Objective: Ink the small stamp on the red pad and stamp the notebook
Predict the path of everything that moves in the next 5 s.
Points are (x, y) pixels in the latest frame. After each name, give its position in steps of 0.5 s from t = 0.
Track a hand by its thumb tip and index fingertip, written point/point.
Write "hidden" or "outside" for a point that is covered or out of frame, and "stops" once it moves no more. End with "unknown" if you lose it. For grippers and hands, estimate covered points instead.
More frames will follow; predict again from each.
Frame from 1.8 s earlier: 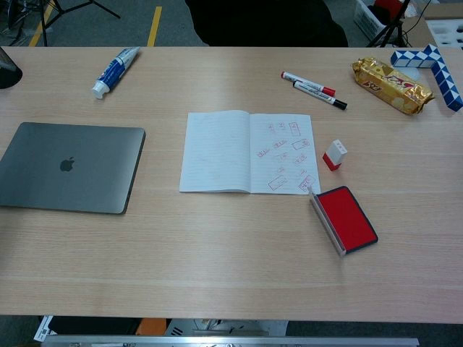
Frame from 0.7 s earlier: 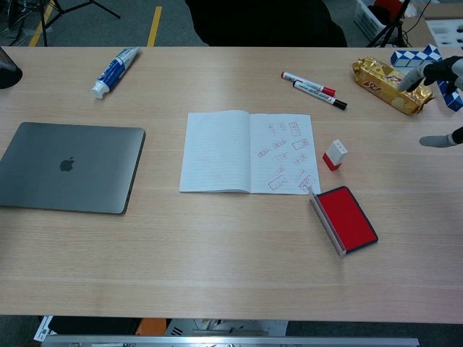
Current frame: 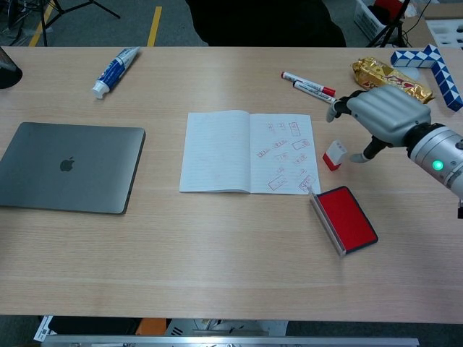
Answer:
small white and red stamp: (335, 155) (335, 155) (339, 153) (342, 151) (343, 149) (343, 149) (342, 148) (341, 147) (339, 145) (340, 157) (342, 189)
five-fingered robot hand: (352, 158)/(329, 120) (333, 160)/(313, 122) (342, 157)/(325, 120) (349, 153)/(334, 118) (353, 152)/(340, 122) (352, 150)/(344, 131) (347, 148)/(342, 134) (345, 148)/(341, 135) (344, 145)/(341, 134) (345, 157)/(342, 147) (348, 189)/(343, 180)

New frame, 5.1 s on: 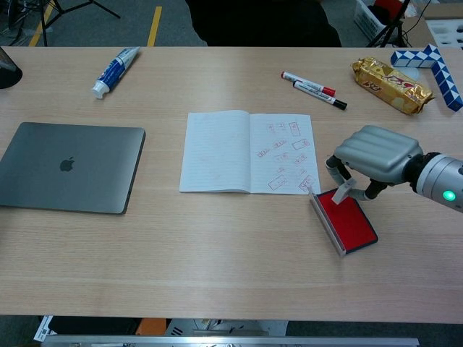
small white and red stamp: (343, 192) (343, 194) (342, 196) (344, 199) (344, 200) (346, 187) (332, 155) (302, 142) (276, 151) (255, 153) (245, 158)
five-fingered robot hand: (349, 192)/(343, 184) (348, 194)/(342, 186) (347, 196)/(341, 188) (349, 199)/(342, 192) (349, 200)/(343, 193) (351, 187)/(346, 179) (338, 156)/(333, 146) (308, 143)/(303, 132) (282, 150)/(276, 141) (260, 151)/(255, 142) (250, 157)/(243, 150)

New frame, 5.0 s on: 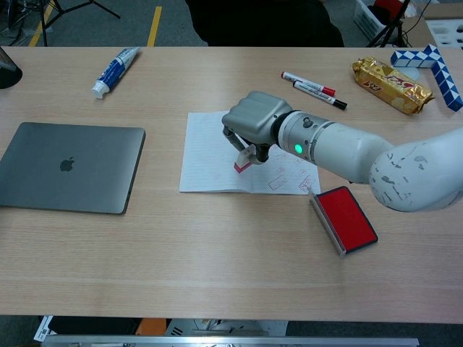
small white and red stamp: (245, 158) (241, 164) (240, 169) (239, 170) (238, 170) (241, 154) (241, 147) (239, 152) stops
five-fingered robot hand: (250, 157)/(243, 150) (244, 161)/(238, 155) (244, 166)/(237, 160) (242, 166)/(236, 161) (242, 167)/(235, 163) (245, 153)/(239, 146) (245, 146)/(239, 138) (243, 149)/(237, 143) (242, 152)/(237, 146) stops

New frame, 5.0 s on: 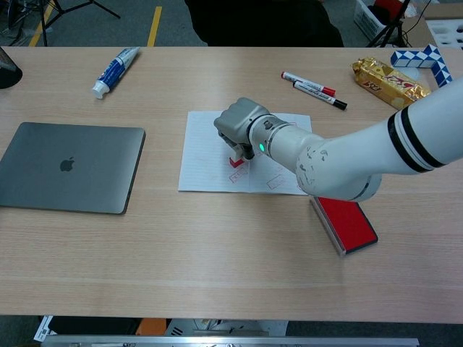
small white and red stamp: (238, 155) (237, 156) (243, 135) (241, 137) (239, 141) (239, 140) (238, 140) (239, 135) (259, 126) (314, 129) (347, 153)
five-fingered robot hand: (241, 153)/(236, 149) (240, 154)/(234, 149) (246, 134)/(241, 127) (244, 137)/(239, 128) (243, 140)/(238, 132) (242, 140)/(237, 132) (242, 139)/(237, 132) (243, 135)/(237, 126) (263, 128)/(257, 117) (318, 132)/(311, 121) (350, 156)/(344, 146)

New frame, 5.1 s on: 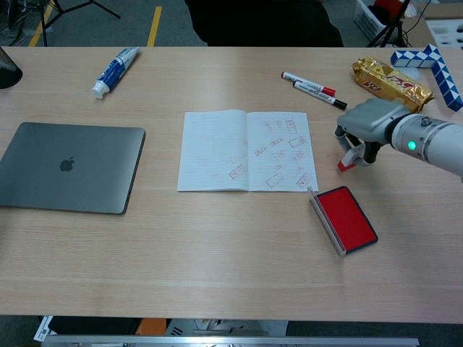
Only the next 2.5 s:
five-fingered robot hand: (355, 160)/(349, 150) (354, 163)/(347, 153) (354, 163)/(346, 152) (362, 157)/(349, 142) (390, 131)/(374, 108) outside

